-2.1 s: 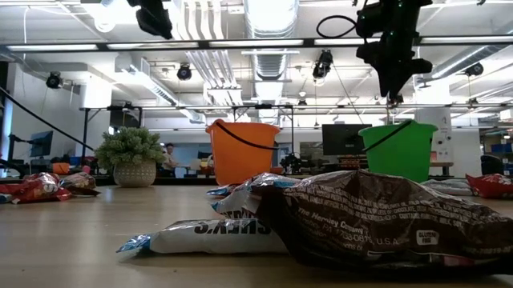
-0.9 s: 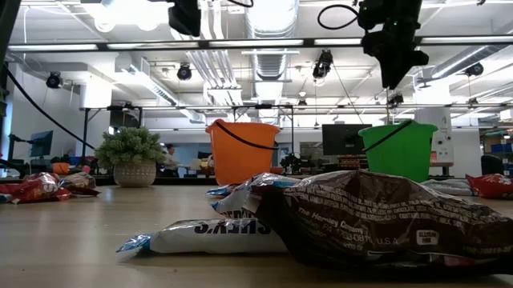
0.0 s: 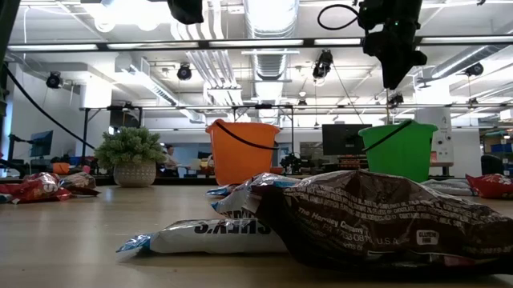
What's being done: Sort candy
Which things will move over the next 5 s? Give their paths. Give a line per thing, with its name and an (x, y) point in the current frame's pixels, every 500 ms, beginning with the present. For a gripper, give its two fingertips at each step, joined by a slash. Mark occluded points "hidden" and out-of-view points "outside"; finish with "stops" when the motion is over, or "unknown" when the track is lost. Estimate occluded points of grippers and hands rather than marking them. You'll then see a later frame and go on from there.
robot's left gripper: (201, 21)/outside (200, 23)/outside (200, 27)/(200, 5) (187, 48)/(187, 29) (191, 59)/(187, 39) (190, 73)/(184, 51) (226, 58)/(219, 27) (225, 104)/(206, 74) (263, 92)/(236, 67) (256, 69)/(227, 27) (213, 84)/(191, 25)
robot's right gripper: (386, 89)/(390, 92) (386, 89)/(391, 91) (391, 89)/(395, 91) (408, 81)/(412, 83) (407, 73)/(411, 76) (405, 69)/(409, 72) (404, 69)/(408, 72) (404, 68)/(409, 72) (403, 62)/(409, 66) stops

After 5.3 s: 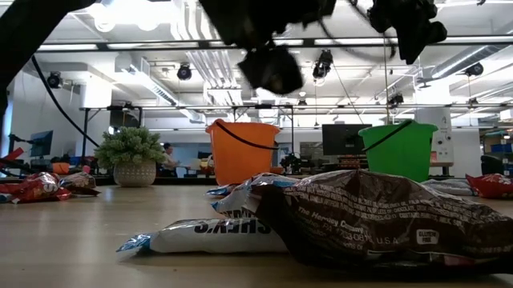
white and blue wrapped candy bar: (252, 194) (252, 194) (252, 194) (252, 194) (252, 194) (252, 194) (252, 194) (251, 196) (241, 198) (235, 199) (234, 199)
robot's left gripper: (254, 82)/(230, 44) (275, 72)/(249, 46) (293, 93)/(266, 79) (284, 146)/(255, 135) (300, 140)/(266, 129) (304, 162)/(266, 154) (303, 181)/(265, 176) (306, 194)/(268, 192) (290, 207)/(263, 206) (276, 205)/(275, 205) (246, 176)/(246, 176)

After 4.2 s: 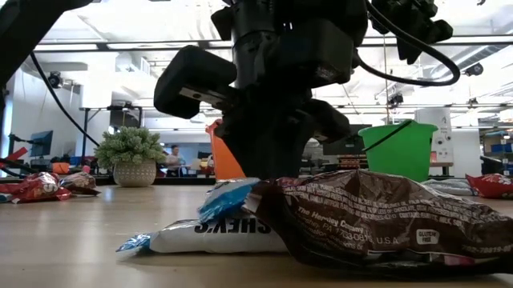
brown wrapped candy bar: hidden hidden (313, 86) (305, 71) (292, 45) (280, 20) (285, 13) (295, 12) (297, 11) stops
robot's left gripper: (282, 206)/(274, 206) (256, 205)/(256, 205) (269, 131)/(269, 131) (270, 61)/(270, 61) (262, 60)/(262, 59) (264, 26)/(264, 26) (276, 18)/(276, 18) (283, 18)/(283, 18) (285, 19)/(285, 19) (285, 19)/(285, 19) (281, 19)/(281, 18)
robot's right gripper: (403, 58)/(408, 63) (403, 58)/(408, 63) (394, 55)/(399, 60) (382, 48)/(387, 55) (367, 40)/(376, 55) (325, 4)/(331, 25) outside/(314, 15) outside/(306, 14) (299, 1)/(303, 16) (301, 8)/(301, 10) (305, 7)/(305, 8)

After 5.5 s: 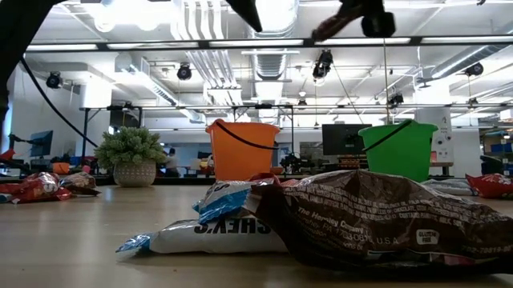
brown wrapped candy bar: (335, 25) (397, 10) hidden hidden hidden hidden hidden hidden hidden hidden hidden
robot's left gripper: (259, 30)/(256, 27) (239, 38)/(236, 35) (238, 37)/(235, 32) (234, 28)/(231, 22) (233, 24)/(229, 19) (233, 24)/(229, 19) (232, 24)/(229, 19) (223, 8)/outside outside outside outside
robot's right gripper: (342, 17)/(342, 18) outside outside outside outside outside outside outside (477, 32)/(476, 41) (488, 77)/(485, 80) (455, 89)/(455, 91)

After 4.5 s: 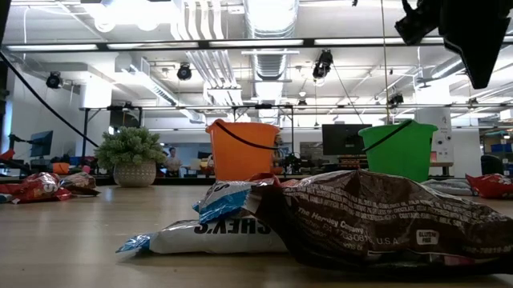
red wrapped candy bar: (494, 186) (494, 186) (494, 186) (494, 187) (494, 187) (494, 187) (492, 179) (488, 165) (484, 150) (433, 95) (409, 74)
robot's right gripper: (488, 77)/(485, 80) (455, 89)/(455, 91) (474, 114)/(478, 111) (471, 136)/(496, 132) (482, 157)/outside (490, 173)/outside (496, 194)/outside (502, 176)/(507, 176) (486, 144)/(487, 144) (418, 83)/(419, 83) (405, 77)/(405, 77)

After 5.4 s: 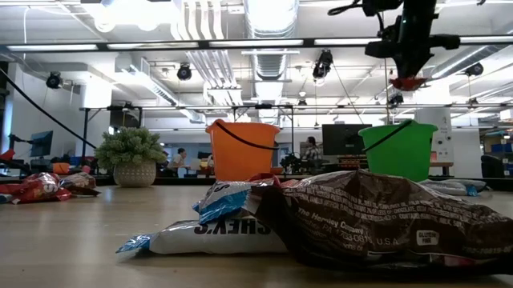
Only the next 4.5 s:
robot's right gripper: (402, 88)/(402, 88) (396, 92)/(396, 92) (394, 92)/(399, 92) (389, 92)/(398, 91) (388, 92)/(397, 92) (387, 92)/(395, 92) (387, 92)/(394, 92) (387, 92)/(394, 92) (382, 92)/(388, 93) (379, 92)/(385, 92)

